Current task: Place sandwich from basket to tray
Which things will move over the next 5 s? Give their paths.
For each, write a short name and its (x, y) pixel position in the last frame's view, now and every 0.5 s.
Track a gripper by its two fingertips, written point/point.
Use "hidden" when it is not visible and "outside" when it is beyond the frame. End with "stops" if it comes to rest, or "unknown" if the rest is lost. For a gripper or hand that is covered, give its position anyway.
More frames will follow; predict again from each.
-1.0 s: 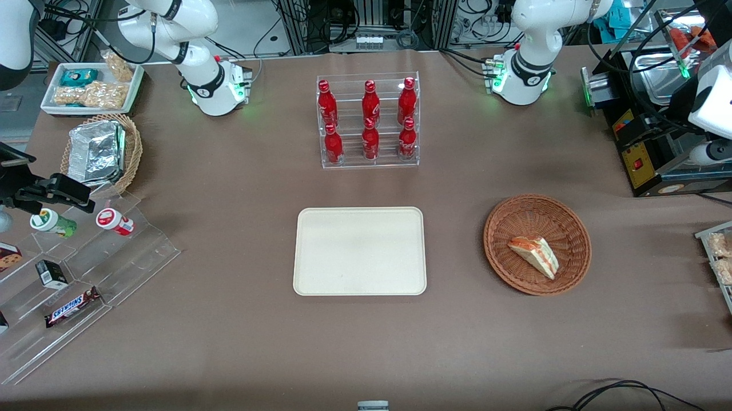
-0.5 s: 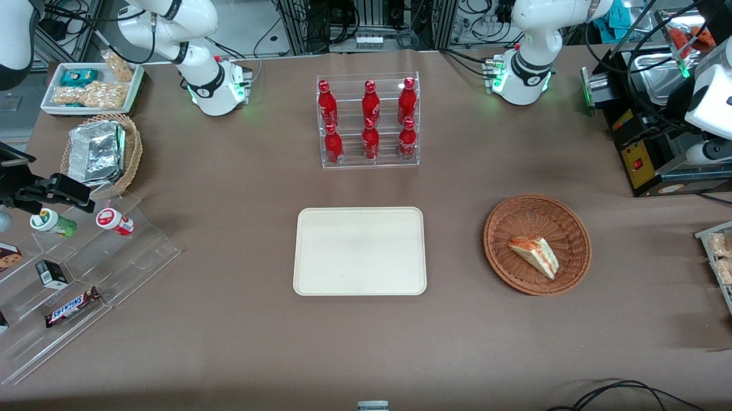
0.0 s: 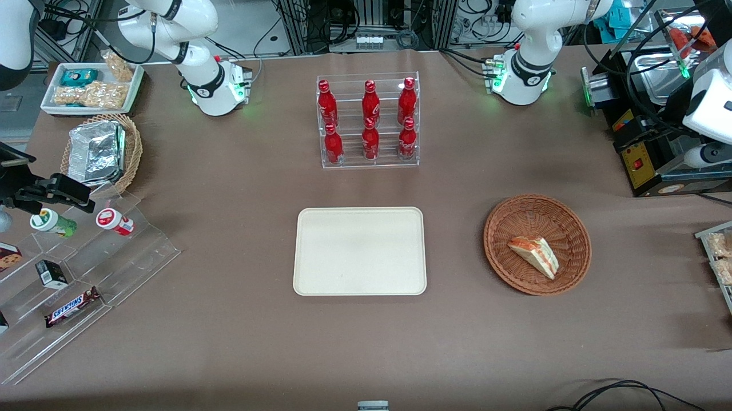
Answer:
triangular sandwich: (534, 256) (534, 256) (534, 256) (534, 256) (534, 256) (534, 256) (536, 256) (491, 255) (421, 254) (379, 257) (367, 256)
gripper: (618, 149)/(666, 137) (599, 190)/(638, 174) (567, 245)/(591, 221) (545, 262)/(559, 234) (535, 261)/(549, 234) (531, 256)/(542, 235) (537, 251)/(541, 245) (487, 241)/(492, 239) (419, 242)/(424, 241) (374, 240)/(379, 239) (364, 242)/(371, 241)

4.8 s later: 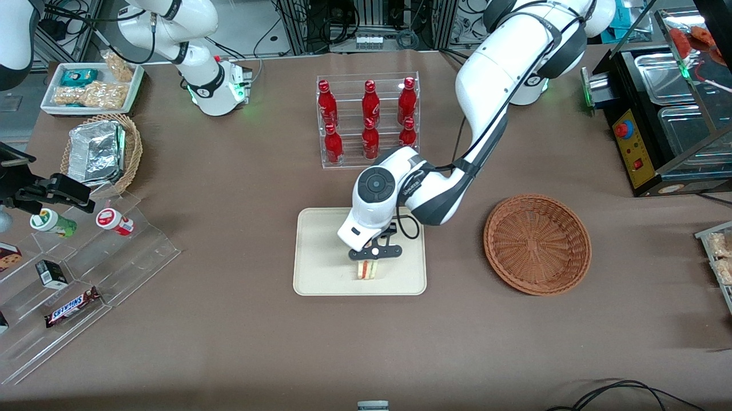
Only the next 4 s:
gripper: (367, 241)/(373, 240) (360, 242)/(373, 241) (357, 239)/(391, 234) (450, 199)/(491, 189) (598, 169)/(642, 155) (619, 161)/(665, 148) (626, 147)/(676, 137) (622, 157)/(670, 147) (613, 156)/(662, 147)

